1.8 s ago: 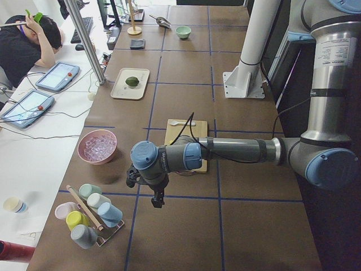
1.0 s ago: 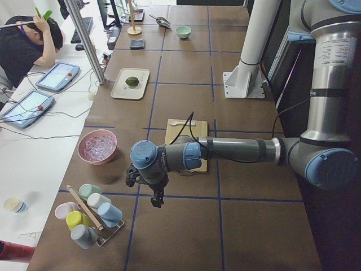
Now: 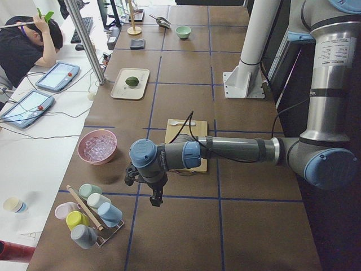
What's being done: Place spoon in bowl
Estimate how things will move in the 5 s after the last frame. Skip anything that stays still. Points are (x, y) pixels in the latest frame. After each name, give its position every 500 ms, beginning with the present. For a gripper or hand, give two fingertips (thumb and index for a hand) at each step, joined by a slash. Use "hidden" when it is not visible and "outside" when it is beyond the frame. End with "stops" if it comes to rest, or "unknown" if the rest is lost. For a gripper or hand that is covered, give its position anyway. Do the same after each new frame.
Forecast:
green bowl: (183, 32) (183, 32) (183, 32) (183, 32) (183, 32) (182, 28) (181, 25) (181, 37) (182, 52) (182, 67) (182, 74)
reacher stick with green handle: (28, 21) (28, 21) (28, 21) (28, 21) (28, 21) (24, 22) (20, 23) (22, 23) (24, 23) (27, 23) (33, 32)
hand on the left: (42, 17)/(36, 16) (43, 17)/(37, 16) (43, 17)/(36, 16) (42, 17)/(36, 16) (41, 17)/(35, 16) (35, 18)/(28, 17) (28, 19)/(22, 18) (31, 19)/(25, 17) (37, 18)/(30, 16) (42, 18)/(36, 16) (52, 32)/(51, 32)
robot's right gripper: (177, 3)/outside (179, 9)/(179, 5) (181, 21)/(182, 18) (183, 29)/(184, 26) (184, 31)/(185, 27) (184, 31)/(184, 29) (182, 24)/(182, 23) (178, 24)/(178, 24) (180, 42)/(180, 42) (185, 66)/(185, 65) (185, 73)/(185, 73)

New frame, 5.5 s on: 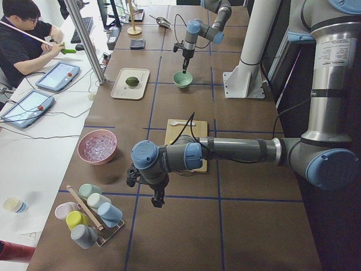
hand on the left: (60, 45)/(64, 47) (65, 49)/(70, 52) (67, 48)/(72, 52) (67, 45)/(72, 50) (61, 45)/(65, 49) (54, 45)/(57, 48) stops
robot's left gripper: (163, 203)/(167, 182) (161, 201)/(166, 180) (157, 169)/(161, 150) (162, 140)/(166, 125) (170, 124)/(171, 111) (180, 125)/(180, 113) (180, 126)/(180, 115) (180, 127)/(180, 118) (180, 128)/(180, 120) stops
robot's right gripper: (185, 74)/(185, 74) (183, 73)/(185, 70) (178, 61)/(181, 56) (175, 47)/(176, 41) (173, 32)/(172, 26) (177, 18)/(175, 13) (179, 15)/(177, 10) stops

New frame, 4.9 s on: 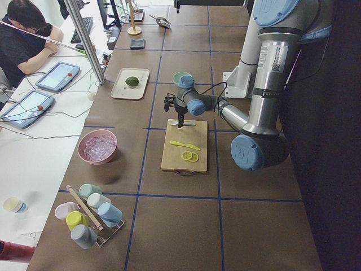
white spoon: (182, 123) (182, 123) (182, 123) (182, 122) (182, 115) (183, 109) (183, 101) (185, 84) (187, 75) (186, 76) (186, 78)
robot's left gripper: (180, 128)/(180, 121) (180, 129)/(180, 121) (180, 129)/(180, 122) (180, 129)/(180, 122) (182, 126)/(182, 124) (185, 120)/(185, 118) (183, 103)/(183, 101) (185, 81)/(184, 79) (190, 74)/(190, 72) (190, 75)/(189, 73) (188, 77)/(187, 74)

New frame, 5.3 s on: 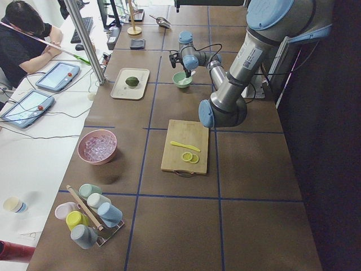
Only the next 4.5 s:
robot's left gripper: (188, 78)/(185, 70) (182, 82)/(179, 71) (169, 100)/(170, 88) (159, 136)/(162, 122) (151, 179)/(157, 161) (155, 198)/(161, 178) (159, 209)/(163, 187) stops
robot's right gripper: (179, 14)/(177, 9) (179, 11)/(177, 7) (180, 5)/(178, 1) (180, 2)/outside (181, 2)/outside stops

